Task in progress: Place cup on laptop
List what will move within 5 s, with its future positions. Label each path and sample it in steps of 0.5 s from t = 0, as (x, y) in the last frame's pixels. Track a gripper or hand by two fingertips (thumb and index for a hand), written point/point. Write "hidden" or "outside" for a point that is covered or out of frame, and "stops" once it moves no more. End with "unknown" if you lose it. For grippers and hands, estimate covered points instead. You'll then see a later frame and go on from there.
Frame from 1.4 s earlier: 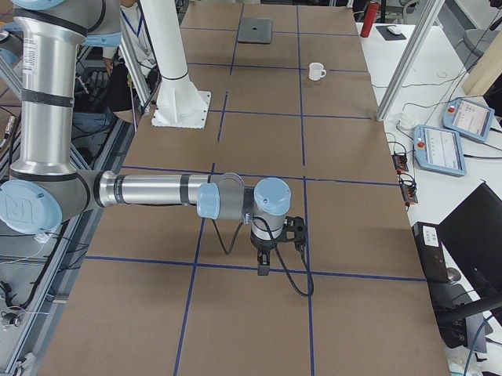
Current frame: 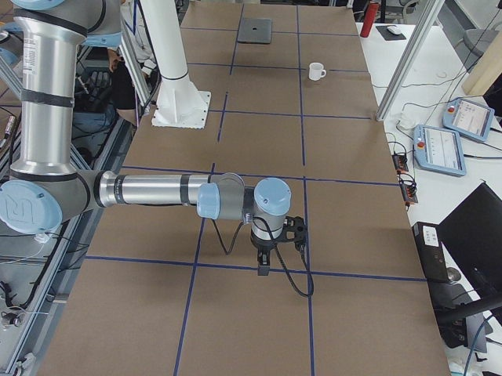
white cup: (316, 71) (316, 71) (316, 71) (316, 71) (316, 70) (317, 62) (316, 50) (304, 27) (275, 17) (266, 20) (261, 21)
right gripper: outside (307, 35)/(307, 33) (312, 49)/(312, 46) (318, 63)/(318, 61) (323, 74)/(323, 71) (324, 65)/(324, 64) (324, 52)/(324, 51) (312, 29)/(312, 28) (282, 20)/(282, 18) (273, 22)/(273, 21) (267, 23)/(267, 22)
human hand: (116, 64)/(112, 70) (115, 71)/(112, 76) (113, 74)/(110, 79) (111, 78)/(108, 83) (111, 81)/(108, 86) (118, 80)/(113, 84) (122, 81)/(117, 85) (120, 85)/(115, 89) stops

